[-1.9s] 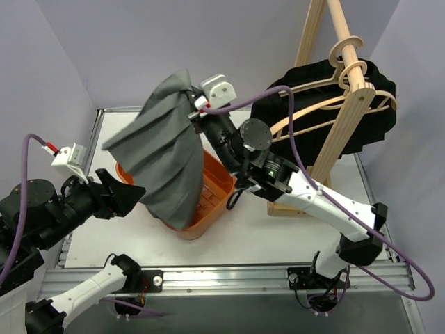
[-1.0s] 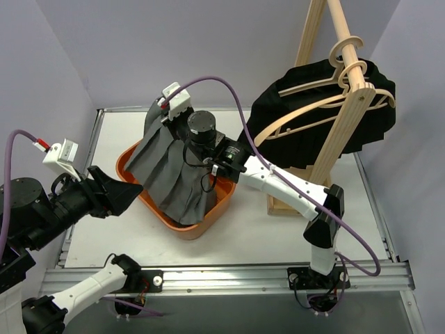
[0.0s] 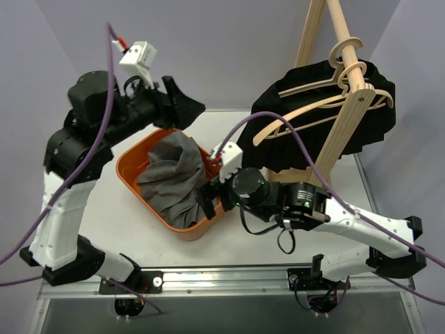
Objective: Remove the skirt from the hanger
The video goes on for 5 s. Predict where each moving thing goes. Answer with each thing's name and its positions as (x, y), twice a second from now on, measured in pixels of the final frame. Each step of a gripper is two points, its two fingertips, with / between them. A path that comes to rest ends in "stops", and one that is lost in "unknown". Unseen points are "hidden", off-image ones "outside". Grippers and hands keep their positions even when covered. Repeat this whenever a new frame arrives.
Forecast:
black skirt: (316, 116) (316, 116) (316, 116) (317, 116) (317, 116) (319, 117) (319, 115) (323, 111) (320, 106) (303, 98) (253, 100)
beige hanger with rounded ends: (332, 87) (332, 87) (332, 87) (332, 87) (333, 87) (334, 87) (334, 83) (334, 74) (326, 67) (307, 59) (253, 63)
robot's left gripper: (185, 100)/(206, 105) (238, 83)/(255, 91) (253, 89)/(265, 109) (260, 92)/(272, 111) (268, 94)/(279, 111) (277, 99)/(286, 114) (284, 107)/(285, 109) (289, 101)/(290, 102) (284, 93)/(285, 93) (268, 91)/(268, 91) (218, 94)/(219, 94)
robot's right gripper: (196, 194)/(220, 175) (249, 205)/(254, 203) (266, 203)/(270, 203) (270, 202)/(272, 201) (264, 200)/(266, 200) (268, 197)/(271, 196) (271, 195)/(274, 195) (271, 194)/(273, 193) (273, 193)/(275, 192) (276, 192)/(278, 192) (247, 191)/(254, 188)

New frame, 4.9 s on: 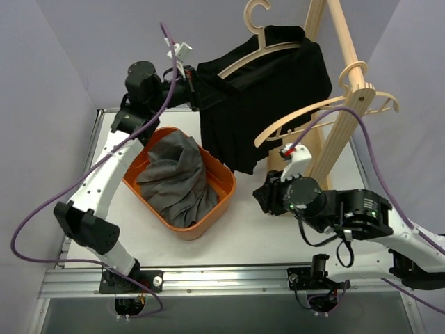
black skirt: (261, 96) (215, 116) (203, 141) (192, 166) (192, 174) (194, 175) (197, 176) (205, 173) (218, 165) (221, 164) (211, 164)
beige hanger with rounded ends: (261, 59) (221, 78) (208, 103) (194, 128) (193, 137) (197, 137) (200, 136) (205, 135) (226, 124) (230, 121) (235, 111)
robot's left gripper: (225, 93)/(226, 94) (186, 121)/(187, 122) (159, 163)/(161, 164) (159, 171)/(161, 172) (159, 179)/(160, 181) (162, 179)/(163, 180) (165, 176)/(166, 177) (158, 168)/(171, 178) (157, 178)/(170, 188) (167, 180)/(167, 180) (154, 172)/(154, 172)
robot's right gripper: (253, 190)/(258, 189) (215, 174)/(226, 169) (193, 140)/(203, 135) (186, 127)/(200, 119) (188, 117)/(202, 110) (185, 120)/(193, 117) (191, 118)/(193, 117) (200, 117)/(202, 116) (224, 103)/(227, 103) (229, 101)/(231, 101) (244, 89)/(247, 89)

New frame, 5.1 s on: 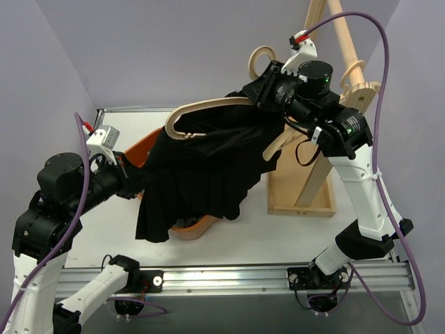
black skirt: (207, 164) (200, 169) (171, 170) (122, 156) (155, 127) (173, 137) (181, 161) (188, 174) (188, 179) (188, 185) (185, 186)
beige hanger with rounded ends: (236, 108) (211, 111) (209, 107) (222, 105) (234, 103) (237, 104) (238, 105) (238, 105) (239, 106) (237, 110) (237, 116)
robot's left gripper: (154, 172)/(154, 172) (156, 159)/(156, 159) (129, 112)/(129, 112) (88, 81)/(88, 81) (133, 58)/(133, 58) (147, 79)/(147, 79) (160, 120)/(160, 120) (191, 137)/(191, 137) (171, 162)/(171, 162) (178, 175)/(178, 175) (173, 180)/(183, 180)
robot's right gripper: (246, 85)/(248, 86) (214, 81)/(215, 81) (207, 70)/(208, 70) (226, 67)/(227, 67) (238, 67)/(239, 67) (247, 67)/(248, 67) (244, 72)/(245, 73) (244, 71)/(245, 72) (245, 73)/(246, 73) (243, 78)/(244, 78) (244, 88)/(245, 88)

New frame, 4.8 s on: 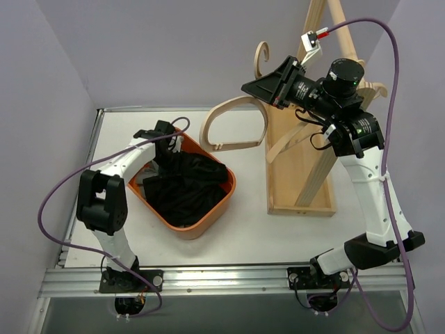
beige hanger with rounded ends: (237, 115) (237, 117) (233, 122) (225, 135) (224, 138) (225, 134) (225, 132) (225, 128) (232, 118) (254, 96) (285, 88)
beige hanger with pointed ends: (330, 113) (328, 112) (329, 109) (318, 112) stops
robot's left gripper: (179, 184)/(181, 184) (165, 168)/(181, 166) (156, 148)/(173, 144) (175, 110)/(183, 108) (177, 121)/(183, 124) (180, 140)/(186, 144) (182, 147)/(184, 148) (180, 145)/(181, 146) (185, 136)/(186, 136) (206, 114)/(206, 115) (239, 103)/(239, 103)
robot's right gripper: (244, 85)/(245, 86) (243, 88)/(244, 89) (237, 100)/(238, 100) (223, 111)/(224, 112) (228, 113)/(230, 113) (230, 106)/(232, 106) (229, 105)/(231, 105) (221, 105)/(237, 106) (225, 97)/(240, 97) (244, 111)/(246, 111) (254, 156)/(254, 156)

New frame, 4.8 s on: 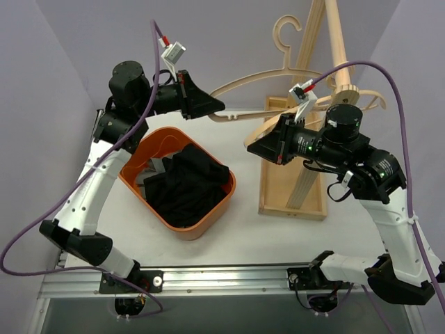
beige hanger with rounded ends: (276, 85) (299, 92) (308, 91) (296, 77) (312, 83) (320, 97) (319, 102) (320, 101) (322, 99) (321, 98) (319, 96)
robot's left gripper: (225, 104)/(225, 104) (259, 108)/(260, 108) (257, 106)/(258, 106) (246, 95)/(247, 96) (255, 103)/(256, 104) (261, 110)/(261, 111) (261, 118)/(261, 118) (254, 119)/(260, 123) (244, 126)/(259, 132) (221, 126)/(238, 131) (186, 146)/(201, 147)
robot's right gripper: (247, 145)/(247, 145) (262, 162)/(262, 162) (263, 162)/(263, 162) (264, 161)/(264, 161) (270, 165)/(270, 165) (271, 166)/(271, 166) (272, 167)/(272, 167) (274, 169)/(274, 169) (274, 169)/(274, 169) (264, 173)/(282, 167) (271, 180)/(296, 176)

